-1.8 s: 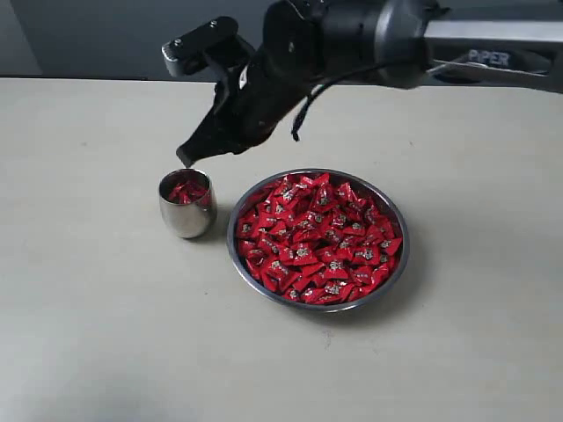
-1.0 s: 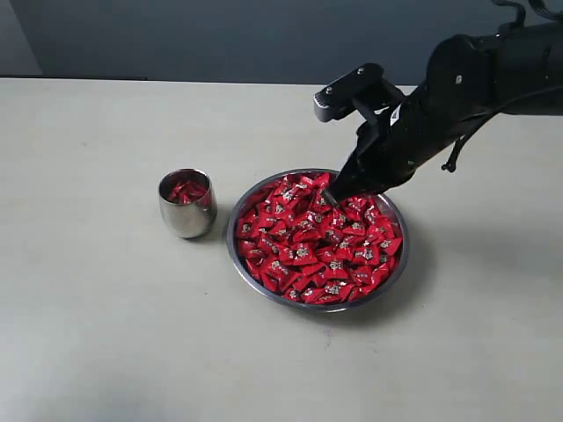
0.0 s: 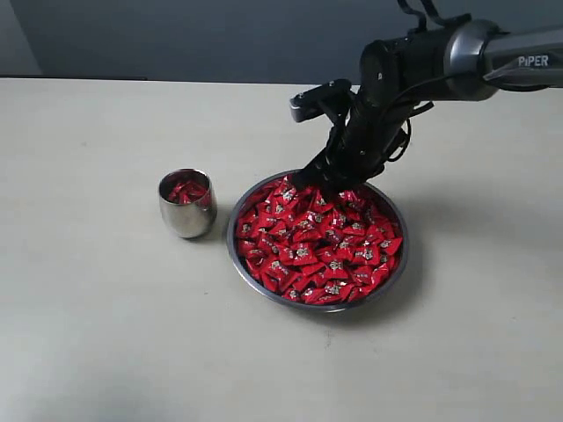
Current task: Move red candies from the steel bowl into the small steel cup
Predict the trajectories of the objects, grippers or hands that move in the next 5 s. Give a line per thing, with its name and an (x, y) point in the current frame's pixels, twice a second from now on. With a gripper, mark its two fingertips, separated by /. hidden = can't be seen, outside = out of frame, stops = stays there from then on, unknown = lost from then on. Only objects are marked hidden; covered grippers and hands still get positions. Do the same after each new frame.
red wrapped candy: (322, 200) (322, 201) (323, 201) (323, 200) (326, 188) (305, 164) (225, 146) (182, 162) (181, 184) (183, 191) (183, 191)
robot's right gripper: (321, 200)/(344, 189) (317, 197)/(340, 187) (317, 208)/(339, 199) (319, 204)/(332, 199) (324, 207)/(334, 203) (317, 178)/(328, 174) (213, 120)/(224, 117) (169, 172)/(180, 168) (168, 180)/(185, 172) (164, 180)/(188, 169) (216, 117)/(225, 112)

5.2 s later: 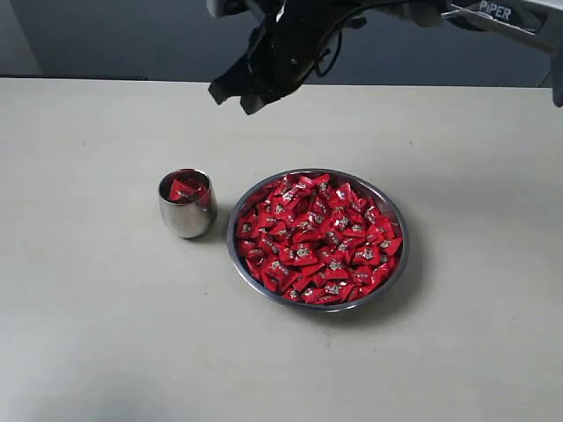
red wrapped candy: (306, 235) (306, 235) (306, 235) (306, 235) (306, 235) (306, 235) (305, 237) (305, 237) (306, 239) (300, 227) (268, 156)
robot's right gripper: (244, 110)/(244, 110) (312, 174)/(312, 174) (315, 200)/(315, 200) (310, 249)/(310, 249) (305, 226)/(308, 223) (296, 222)/(313, 213) (300, 243)/(315, 234) (295, 243)/(319, 228) (296, 242)/(316, 230) (300, 241)/(309, 235) (272, 168)/(281, 163)

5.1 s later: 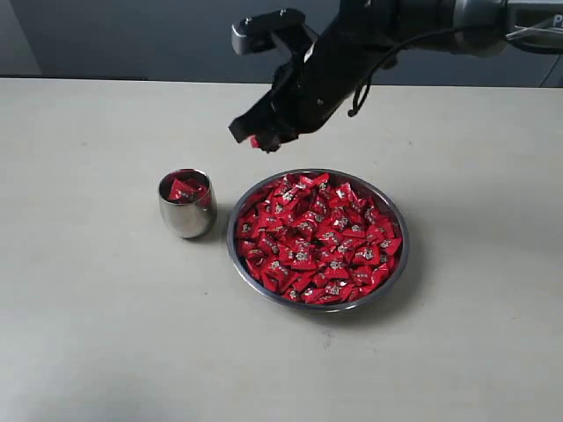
red wrapped candy: (262, 142) (183, 149) (178, 175) (180, 184) (181, 181) stops
robot's right gripper: (261, 150)/(271, 146) (182, 149)/(192, 144) (172, 175)/(181, 170) (176, 186)/(185, 181) (167, 189)/(189, 178) (145, 157)/(170, 145) (178, 133)/(179, 133) (258, 111)/(258, 111) (365, 157)/(365, 157) (357, 203)/(357, 203) (313, 232)/(317, 231)

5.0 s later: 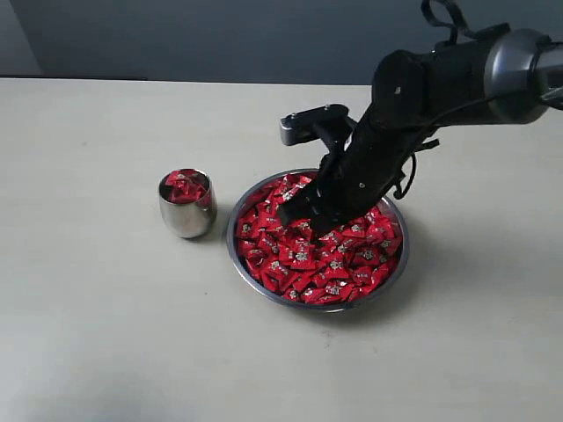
red wrapped candy: (303, 258) (303, 258) (303, 258) (303, 258) (303, 258) (303, 261) (303, 255) (287, 208) (237, 135) (182, 169) (188, 178)
robot's right gripper: (313, 232)/(317, 231) (297, 248)/(316, 244) (286, 253)/(307, 252) (289, 254)/(309, 253) (279, 251)/(314, 250) (277, 265)/(313, 265) (287, 264)/(301, 264) (286, 232)/(300, 231) (215, 124)/(230, 123) (162, 176)/(176, 174) (179, 183)/(191, 180)

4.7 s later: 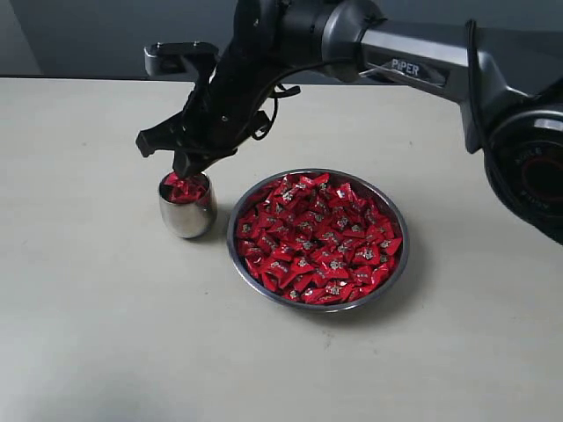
red wrapped candy: (179, 181) (177, 186) (175, 189) (173, 189) stops
red wrapped candy: (186, 171) (189, 182) (190, 188) stops
robot's right gripper: (172, 176)/(185, 173) (182, 190)/(194, 186) (178, 189)/(191, 185) (162, 179)/(184, 172) (169, 184)/(191, 176) (180, 181)/(202, 173) (208, 94)/(221, 88) (262, 98)/(262, 98) (366, 192)/(366, 192) (341, 247)/(341, 247) (324, 267)/(339, 262)

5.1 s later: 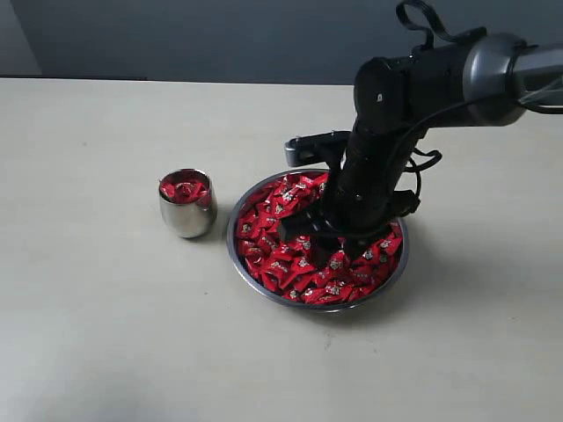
red wrapped candy: (334, 266) (335, 267) (335, 268) (335, 263) (321, 191) (256, 140) (193, 158) (189, 172) stops
robot's right gripper: (313, 268)/(344, 260) (310, 279)/(347, 272) (314, 274)/(335, 270) (321, 270)/(334, 267) (308, 198)/(322, 195) (239, 132)/(253, 130) (170, 162)/(184, 158) (176, 180)/(189, 176) (179, 184)/(192, 179) (161, 172)/(187, 162) (170, 138)/(188, 130)

